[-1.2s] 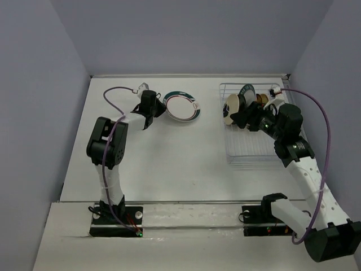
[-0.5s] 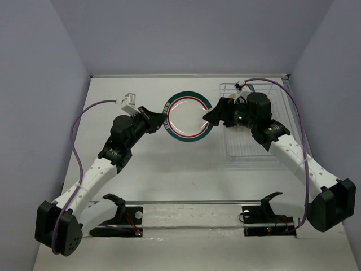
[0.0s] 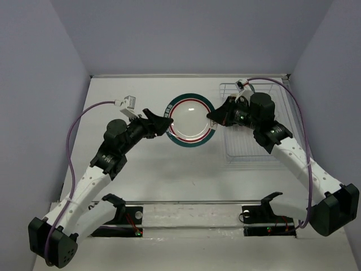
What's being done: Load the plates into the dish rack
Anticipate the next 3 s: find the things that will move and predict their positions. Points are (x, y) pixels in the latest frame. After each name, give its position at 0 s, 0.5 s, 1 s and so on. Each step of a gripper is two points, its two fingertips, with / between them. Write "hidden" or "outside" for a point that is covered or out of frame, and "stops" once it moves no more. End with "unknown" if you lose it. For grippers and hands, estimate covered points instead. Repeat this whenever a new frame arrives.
white plate with green and red rim: (191, 120) (253, 82) (287, 83) (277, 95) (273, 103) (270, 105) (270, 105)
robot's left gripper: (160, 120)/(172, 119) (149, 129)/(164, 132) (142, 130)/(158, 134) (142, 130)/(157, 134) (142, 129)/(157, 133) (142, 129)/(157, 133) (137, 127)/(153, 129)
robot's right gripper: (207, 114)/(207, 114) (282, 75)/(282, 75) (300, 83)/(300, 83) (290, 90)/(290, 90) (282, 99)/(284, 99) (279, 89)/(298, 94) (262, 91)/(279, 96)

